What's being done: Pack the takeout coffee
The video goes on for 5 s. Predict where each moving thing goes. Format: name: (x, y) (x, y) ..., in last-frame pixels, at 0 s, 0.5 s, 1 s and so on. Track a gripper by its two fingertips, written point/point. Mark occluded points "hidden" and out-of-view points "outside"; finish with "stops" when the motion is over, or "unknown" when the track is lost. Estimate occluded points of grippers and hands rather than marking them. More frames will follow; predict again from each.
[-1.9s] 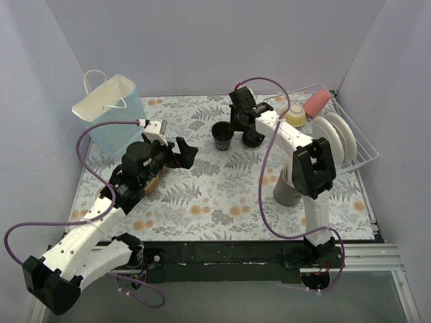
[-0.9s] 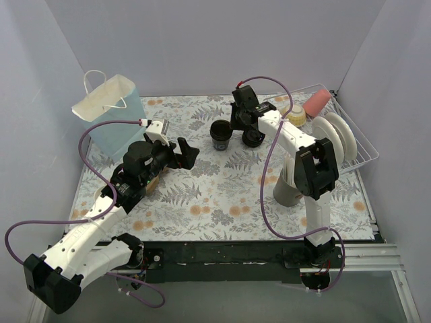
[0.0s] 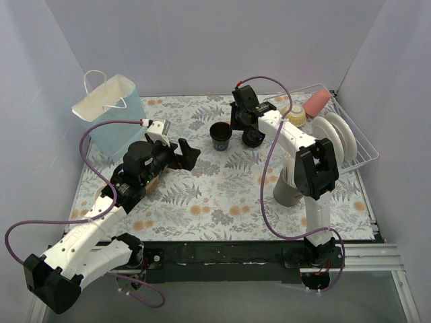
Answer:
dark coffee cup: (221, 135) (221, 135) (221, 135) (221, 135) (220, 135) (219, 135) (220, 135) (220, 131) (221, 132) (220, 149) (218, 174)
robot's left gripper: (177, 145)/(200, 150) (177, 145)/(200, 150) (177, 145)/(200, 150) (178, 145)/(200, 151) (178, 145)/(200, 151) (178, 145)/(200, 151) (178, 145)/(200, 151) (178, 145)/(200, 151) (173, 143)/(196, 147) (165, 140)/(190, 142) (165, 140)/(190, 142)
robot's right gripper: (232, 128)/(234, 128) (233, 128)/(234, 128) (232, 128)/(233, 128) (233, 130)/(233, 130) (232, 129)/(232, 129) (230, 128)/(230, 128) (231, 127)/(231, 127) (231, 123)/(231, 123) (230, 115)/(230, 115) (234, 145)/(234, 145) (228, 166)/(228, 166)

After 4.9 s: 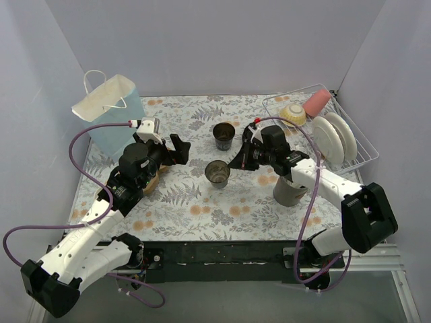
black cup lid: (253, 137) (253, 137) (253, 137) (253, 137) (253, 137) (254, 136) (254, 136) (250, 136) (232, 139) (230, 147) (233, 145)
robot's left gripper: (165, 140)/(190, 142) (165, 140)/(190, 142) (165, 140)/(190, 142) (165, 140)/(189, 142) (165, 140)/(190, 142) (165, 140)/(190, 142) (165, 140)/(190, 143) (168, 141)/(192, 144) (185, 151)/(202, 155) (200, 159)/(207, 158) (214, 161)/(214, 158)
robot's right gripper: (229, 165)/(229, 165) (229, 170)/(230, 170) (237, 134)/(243, 133) (247, 132)/(253, 131) (245, 133)/(252, 132) (246, 136)/(250, 135) (247, 134)/(249, 134) (243, 125)/(244, 125) (228, 146)/(228, 145) (235, 155)/(235, 153) (239, 154)/(239, 153)

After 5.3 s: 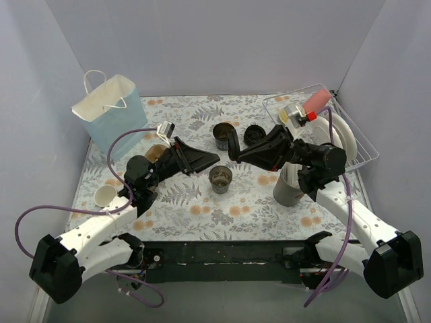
black cup lid: (233, 145) (232, 148) (233, 152) (232, 152) (231, 151) (219, 156) (213, 174) (220, 171) (220, 174) stops
robot's left gripper: (219, 158)/(218, 155) (228, 159)/(228, 156) (231, 157)/(231, 155) (231, 158)/(231, 157) (227, 159)/(227, 158) (207, 155)/(209, 155) (200, 173)/(202, 173) (208, 170)/(211, 170) (210, 172)/(212, 172) (208, 174)/(211, 174) (206, 173)/(216, 173)
robot's right gripper: (239, 154)/(238, 153) (237, 157)/(237, 155) (236, 162)/(236, 160) (236, 162)/(236, 161) (238, 166)/(238, 157) (248, 149)/(264, 140) (243, 156)/(256, 151) (243, 160)/(256, 156) stops

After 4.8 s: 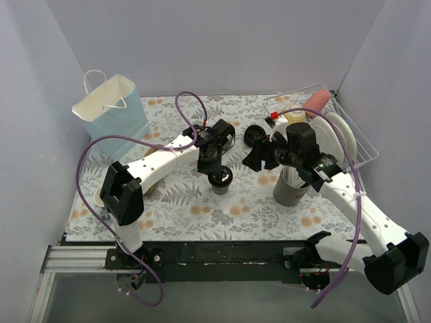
robot's left gripper: (207, 173)/(214, 174) (200, 167)/(216, 167) (196, 172)/(210, 169) (200, 178)/(213, 175) (200, 180)/(212, 177) (201, 180)/(214, 176) (208, 177)/(218, 174) stops
robot's right gripper: (243, 161)/(256, 156) (232, 167)/(242, 164) (224, 173)/(236, 171) (222, 173)/(231, 172) (222, 173)/(230, 172) (223, 173)/(229, 172) (223, 172)/(228, 172) (224, 171)/(230, 171) (228, 169)/(234, 168) (231, 166)/(237, 166) (232, 168)/(236, 168)

